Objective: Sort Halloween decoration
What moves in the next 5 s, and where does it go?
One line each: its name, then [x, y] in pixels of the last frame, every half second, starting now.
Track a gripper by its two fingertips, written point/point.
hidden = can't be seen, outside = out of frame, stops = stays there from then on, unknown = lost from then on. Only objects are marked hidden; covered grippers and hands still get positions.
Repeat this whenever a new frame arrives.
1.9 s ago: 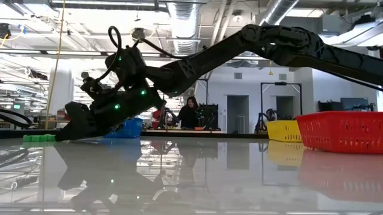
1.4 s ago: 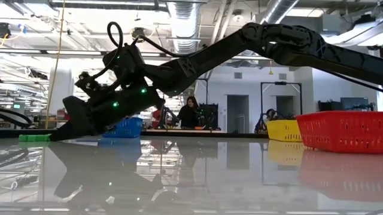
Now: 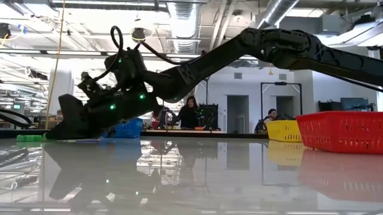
long green toy brick: [29, 138] [29, 138] [29, 138] [29, 138] [29, 138] [29, 138] [29, 138] [29, 138] [27, 138] [22, 135] [127, 97]
robot's left gripper: outside outside outside [36, 49]/[44, 44] [18, 79]/[26, 72] [28, 99]/[39, 94] [10, 118]/[20, 115] [20, 129]/[29, 129] [14, 142]/[23, 142] [26, 132]/[27, 132] [130, 98]/[131, 97]
robot's right gripper: [47, 128]/[54, 130] [59, 143]/[60, 143] [110, 115]/[110, 115] [196, 110]/[197, 110] [196, 94]/[197, 95] [195, 89]/[196, 91] [195, 88]/[196, 89] [195, 88]/[196, 89] [196, 89]/[197, 90] [196, 89]/[197, 90] [202, 90]/[203, 91]

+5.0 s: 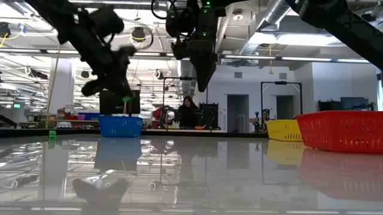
small green toy brick: [52, 135] [52, 135] [52, 135] [52, 135] [52, 135] [57, 137] [86, 119] [103, 107] hidden hidden hidden
robot's left gripper: [130, 98]/[131, 97] [128, 120]/[130, 119] [109, 112]/[121, 106] [55, 112]/[71, 111] [44, 130]/[64, 131] [50, 141]/[65, 142] [69, 138]/[70, 138] [126, 93]/[126, 93] [116, 116]/[120, 115] [119, 104]/[126, 100] [83, 41]/[86, 30]
robot's right gripper: [202, 90]/[203, 91] [209, 80]/[210, 82] [212, 75]/[213, 77] [205, 74]/[207, 76] [206, 73]/[207, 75] [207, 74]/[209, 75] [208, 74]/[209, 75] [209, 74]/[210, 76] [213, 74]/[214, 76] [210, 74]/[211, 75] [237, 16]/[238, 22]

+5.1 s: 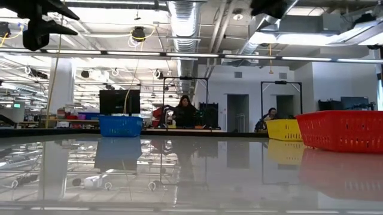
red plastic basket: [345, 131] [345, 131] [345, 131] [345, 131] [345, 131] [372, 99] [374, 106] [377, 114] [377, 115] [373, 114] [367, 113]
robot's left gripper: [79, 34]/[81, 22] [84, 42]/[87, 31] [89, 47]/[93, 36] [96, 49]/[101, 38] [103, 55]/[108, 45] [116, 56]/[122, 46] [124, 62]/[130, 51] [126, 67]/[132, 56] [126, 67]/[132, 56] [126, 68]/[132, 58] [127, 69]/[133, 60]
robot's right gripper: [248, 7]/[249, 14] outside outside outside outside outside outside outside outside outside outside

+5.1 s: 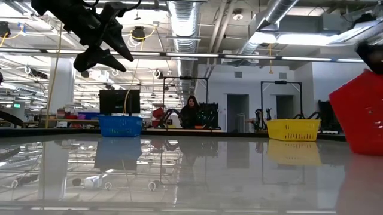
red plastic basket: [366, 113] [364, 113] [364, 113] [364, 113] [364, 113] [364, 113] [359, 115] [346, 121] [332, 127] [323, 130] [321, 130]
red toy brick: hidden [275, 48] [280, 93] [281, 108] hidden hidden hidden hidden hidden hidden hidden
robot's left gripper: [127, 69]/[133, 60] [127, 69]/[133, 60] [133, 63]/[138, 53] [134, 62]/[139, 52] [134, 62]/[139, 53] [134, 63]/[139, 54] stops
robot's right gripper: outside [276, 39]/[275, 42] [277, 90]/[279, 90] [273, 103]/[282, 105] [307, 65]/[313, 75] [362, 40]/[360, 46] outside outside [347, 91]/[347, 91] outside/[377, 80] outside

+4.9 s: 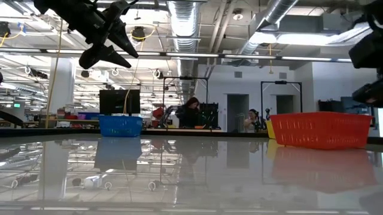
robot's right gripper: outside outside outside outside outside [300, 100]/[300, 101] [309, 106]/[312, 114] outside outside outside outside

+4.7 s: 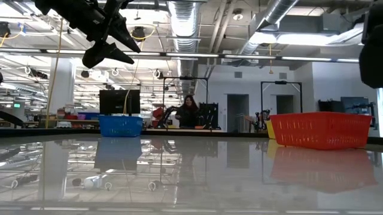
robot's left gripper: [134, 61]/[140, 52] [134, 61]/[140, 51] [134, 61]/[140, 52] [134, 62]/[140, 52] [134, 61]/[140, 51] [134, 60]/[139, 50] [134, 60]/[139, 50] [134, 59]/[139, 48] [133, 56]/[136, 44] stops
robot's right gripper: outside outside outside outside [324, 120]/[325, 121] [315, 80]/[326, 101] outside outside stops

